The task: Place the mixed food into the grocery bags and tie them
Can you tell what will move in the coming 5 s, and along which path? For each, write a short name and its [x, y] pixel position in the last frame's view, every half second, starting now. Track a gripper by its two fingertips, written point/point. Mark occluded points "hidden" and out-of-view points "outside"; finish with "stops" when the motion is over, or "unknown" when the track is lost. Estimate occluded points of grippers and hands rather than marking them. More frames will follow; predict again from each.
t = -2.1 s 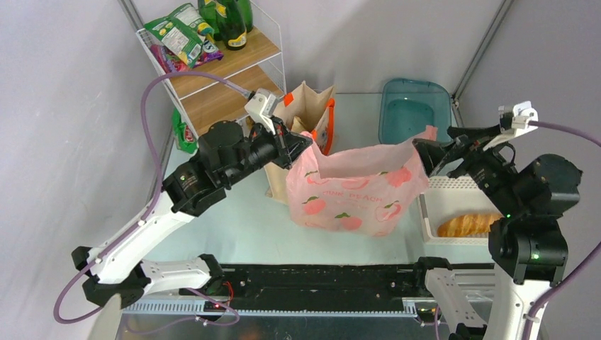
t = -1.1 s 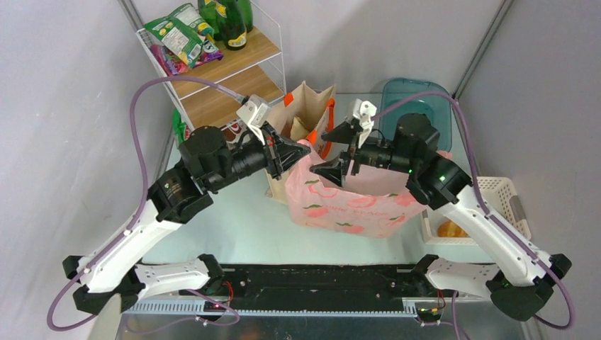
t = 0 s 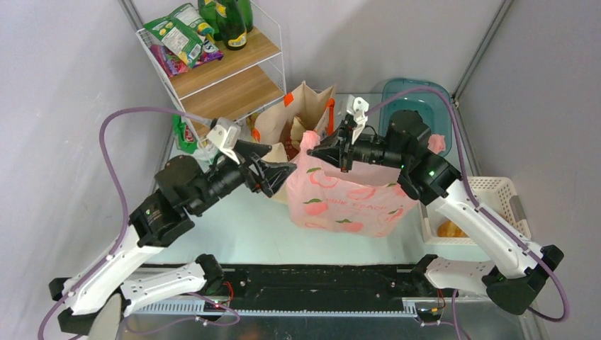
pink peach-print plastic bag: [357, 193] [359, 193] [358, 194] [357, 194] [354, 193] [350, 193] [346, 193] [345, 193] [343, 193] stops
robot's left gripper: [275, 147]/[297, 163] [292, 164]/[313, 184] [323, 165]/[335, 191] [336, 177]/[339, 190] [334, 182]/[334, 182] [322, 177]/[322, 177] [311, 177]/[311, 177] [311, 177]/[311, 177] [312, 177]/[312, 177] [305, 175]/[305, 175] [307, 176]/[307, 176]
robot's right gripper: [307, 151]/[307, 151] [313, 155]/[313, 155] [312, 163]/[312, 163] [312, 163]/[312, 163] [325, 165]/[334, 141] [396, 180]/[422, 158] [396, 195]/[423, 183] [376, 165]/[393, 158] [388, 138]/[392, 136] [402, 137]/[414, 135] [386, 136]/[404, 136]

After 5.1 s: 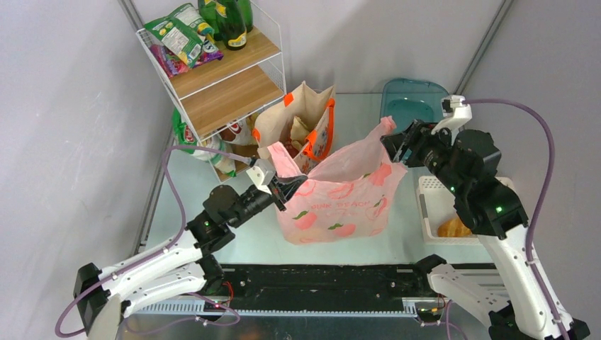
pink peach-print plastic bag: [341, 191] [338, 192] [313, 201] [310, 199] [308, 198] [307, 197] [307, 196] [309, 195] [309, 194] [316, 195] [320, 203]
robot's left gripper: [307, 176]/[307, 176] [305, 174]/[305, 174] [279, 173]/[279, 173] [271, 168]/[271, 168] [267, 163]/[267, 163] [267, 164]/[267, 164] [268, 164]/[268, 164] [271, 161]/[271, 161] [270, 159]/[270, 159] [281, 165]/[281, 165] [302, 171]/[302, 171]
robot's right gripper: [382, 136]/[401, 136] [388, 131]/[388, 131] [396, 156]/[396, 156] [368, 143]/[368, 143] [355, 136]/[378, 128] [351, 178]/[369, 161] [348, 157]/[365, 145] [341, 153]/[353, 140] [334, 154]/[339, 145] [342, 155]/[342, 155] [353, 176]/[353, 176]

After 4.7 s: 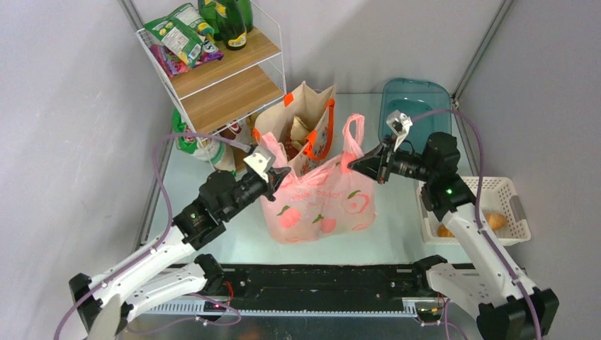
pink peach-print plastic bag: [318, 196] [320, 207] [320, 212] stops
robot's left gripper: [290, 168]/[290, 168] [305, 179]/[305, 179] [310, 187]/[310, 187] [310, 187]/[311, 193] [309, 183]/[310, 196] [297, 174]/[303, 196] [269, 171]/[286, 200] [273, 183]/[284, 200] [288, 192]/[288, 192] [301, 195]/[301, 195] [298, 195]/[298, 195]
robot's right gripper: [349, 163]/[349, 163] [350, 180]/[350, 180] [338, 184]/[338, 184] [335, 185]/[335, 185] [336, 185]/[336, 185] [336, 184]/[336, 184] [336, 185]/[336, 185] [336, 185]/[336, 185] [336, 184]/[336, 184] [337, 182]/[337, 182] [331, 185]/[331, 185]

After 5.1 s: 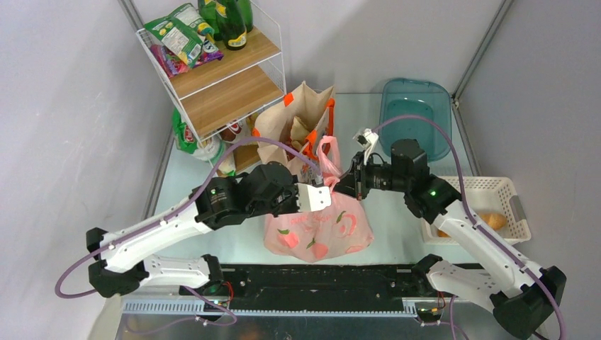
pink peach-print plastic bag: [319, 215] [319, 216] [318, 216] [318, 219] [318, 220] [323, 218] [328, 219] stops
robot's left gripper: [299, 194]/[299, 194] [298, 192]/[298, 192] [301, 196]/[301, 196] [304, 198]/[304, 198] [306, 198]/[306, 198] [306, 176]/[314, 202] [302, 152]/[321, 176] [329, 144]/[347, 159] [351, 152]/[364, 159] [359, 161]/[359, 161] [329, 155]/[329, 155]
robot's right gripper: [330, 186]/[330, 186] [331, 192]/[334, 189] [333, 196]/[339, 187] [332, 202]/[340, 188] [327, 198]/[332, 189] [337, 191]/[337, 191] [346, 193]/[346, 193] [342, 204]/[342, 204] [342, 207]/[342, 207] [343, 206]/[343, 206] [346, 199]/[346, 199]

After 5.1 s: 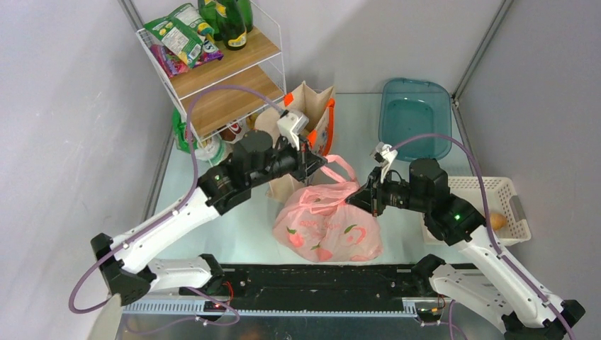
robot's left gripper: [326, 159]/[326, 159] [320, 175]/[320, 175] [330, 204]/[330, 204] [336, 206]/[336, 206] [333, 197]/[333, 197] [334, 199]/[334, 199] [332, 198]/[332, 198] [332, 207]/[332, 207] [329, 216]/[329, 216] [333, 207]/[333, 207] [341, 189]/[341, 189]
robot's right gripper: [346, 199]/[346, 199] [348, 195]/[348, 195] [350, 192]/[350, 192] [348, 192]/[351, 190] [350, 198]/[355, 193] [347, 206]/[357, 196] [354, 192]/[360, 188] [356, 187]/[357, 186] [354, 189]/[354, 189] [350, 192]/[350, 192] [346, 191]/[346, 191]

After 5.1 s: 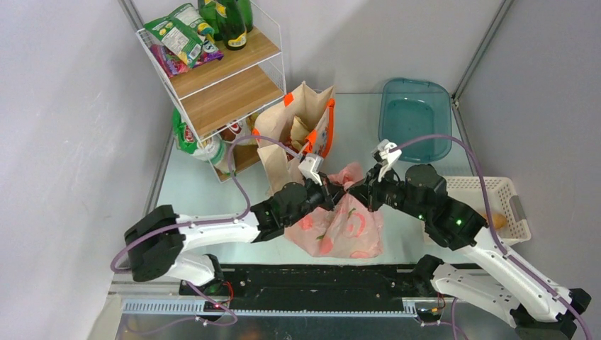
pink peach-print plastic bag: [338, 216] [341, 212] [347, 207] [360, 206] [363, 209] [360, 214] stops
robot's left gripper: [347, 187]/[347, 187] [353, 171]/[353, 171] [356, 160]/[356, 160] [383, 159]/[383, 159] [386, 173]/[386, 173] [386, 175]/[386, 175] stops
robot's right gripper: [347, 188]/[347, 188] [350, 189]/[350, 189] [352, 191]/[352, 191] [350, 193]/[350, 193] [348, 195]/[353, 192] [357, 193]/[370, 185] [385, 182]/[391, 181] [361, 202]/[365, 201] [375, 191]/[383, 188] [382, 185]/[389, 183] [355, 204]/[358, 203]

